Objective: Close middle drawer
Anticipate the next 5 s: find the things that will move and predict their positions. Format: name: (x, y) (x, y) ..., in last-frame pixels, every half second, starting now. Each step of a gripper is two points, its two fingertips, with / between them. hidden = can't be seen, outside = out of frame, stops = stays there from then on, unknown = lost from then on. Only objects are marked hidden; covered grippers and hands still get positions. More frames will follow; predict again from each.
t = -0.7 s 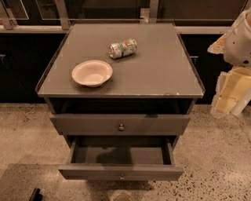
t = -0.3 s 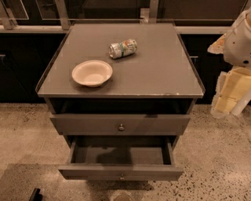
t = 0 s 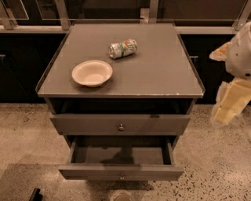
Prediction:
robot gripper: (210, 57)/(216, 124) (210, 82)/(199, 159) (199, 113)/(182, 181) (184, 147)/(164, 196) (174, 162)/(154, 199) (166, 172)/(159, 186) (166, 174)/(163, 179) (169, 172)/(167, 176) (172, 170)/(171, 173) (168, 176)/(167, 179) (162, 181)/(162, 185)

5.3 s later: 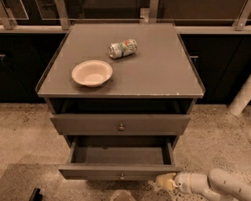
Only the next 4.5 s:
gray middle drawer with metal knob: (121, 160) (121, 154) (122, 149) stops
robot gripper: (157, 177)/(156, 180) (156, 169)/(155, 172) (155, 158)/(154, 161) (152, 154)/(151, 157) (149, 150)/(148, 153) (152, 150)/(151, 153) (158, 156)/(157, 159) (158, 156)/(157, 159) (158, 156)/(157, 159) (162, 153)/(154, 162)

